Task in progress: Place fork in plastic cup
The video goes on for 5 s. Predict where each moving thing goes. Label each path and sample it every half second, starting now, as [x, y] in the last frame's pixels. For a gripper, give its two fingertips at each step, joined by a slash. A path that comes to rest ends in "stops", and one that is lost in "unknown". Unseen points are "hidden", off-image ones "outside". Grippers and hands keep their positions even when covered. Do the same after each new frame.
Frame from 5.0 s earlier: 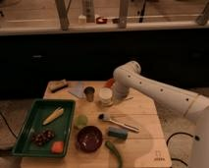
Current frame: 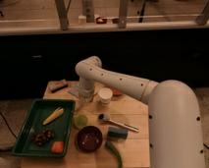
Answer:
fork: [87, 101] [87, 101] [87, 101] [87, 101] [87, 101] [87, 101] [87, 101] [87, 101] [87, 102] [82, 110] [81, 115]
robot gripper: [80, 107]/[82, 108] [80, 107]/[82, 108] [80, 107]/[82, 108] [80, 107]/[82, 108] [80, 107]/[82, 108] [80, 107]/[82, 108] [80, 107]/[82, 108] [80, 107]/[82, 108] [80, 107]/[82, 108] [78, 113]/[80, 114] [79, 117]/[81, 118]

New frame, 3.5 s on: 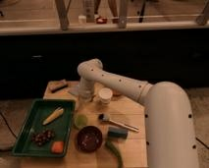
fork: [87, 101] [87, 102] [82, 110] [81, 115] [81, 118] [81, 120] [81, 120] [84, 119] [88, 116] [93, 114] [93, 114]
robot gripper: [80, 107]/[82, 108] [80, 107]/[82, 108] [78, 113]/[80, 114] [79, 117]/[81, 118] [79, 119]/[82, 120] [79, 120]/[81, 121] [79, 121]/[81, 122] [77, 118]/[83, 122] [75, 113]/[87, 121] [73, 108]/[90, 121] [73, 107]/[91, 121]

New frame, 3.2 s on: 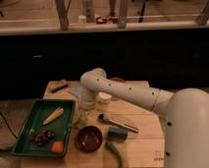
fork: [81, 120] [86, 118] [90, 116] [93, 114] stops
robot gripper: [78, 121]/[81, 122] [76, 116]/[85, 121] [74, 111]/[88, 121] [73, 107]/[91, 121] stops

